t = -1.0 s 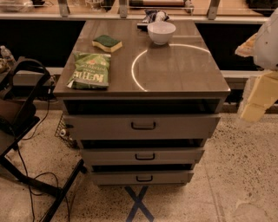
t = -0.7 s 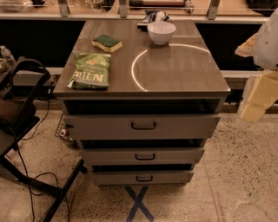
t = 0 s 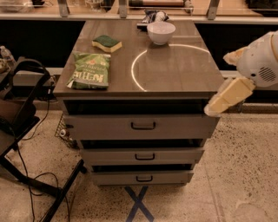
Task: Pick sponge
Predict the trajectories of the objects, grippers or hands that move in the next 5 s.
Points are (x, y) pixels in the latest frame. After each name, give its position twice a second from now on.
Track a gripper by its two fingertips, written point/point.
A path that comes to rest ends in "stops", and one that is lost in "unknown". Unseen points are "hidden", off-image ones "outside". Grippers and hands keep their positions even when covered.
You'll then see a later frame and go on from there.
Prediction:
robot gripper with yellow fingers: (208, 114)/(209, 104) (177, 71)/(180, 63) (166, 44)/(169, 38) (159, 43)/(161, 36) (139, 41)/(141, 35) (123, 42)/(125, 35) (109, 45)/(112, 38) (95, 48)/(99, 40) (93, 51)/(96, 42) (94, 51)/(98, 43) (96, 49)/(98, 44)

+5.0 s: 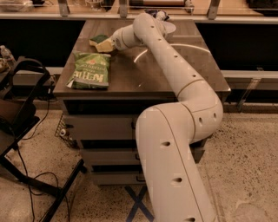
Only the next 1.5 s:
green and yellow sponge: (104, 43) (106, 38) (109, 33) (110, 29)
robot gripper with yellow fingers: (96, 49)/(98, 44) (100, 44)/(102, 39) (104, 39)/(105, 34) (107, 36)/(108, 31)

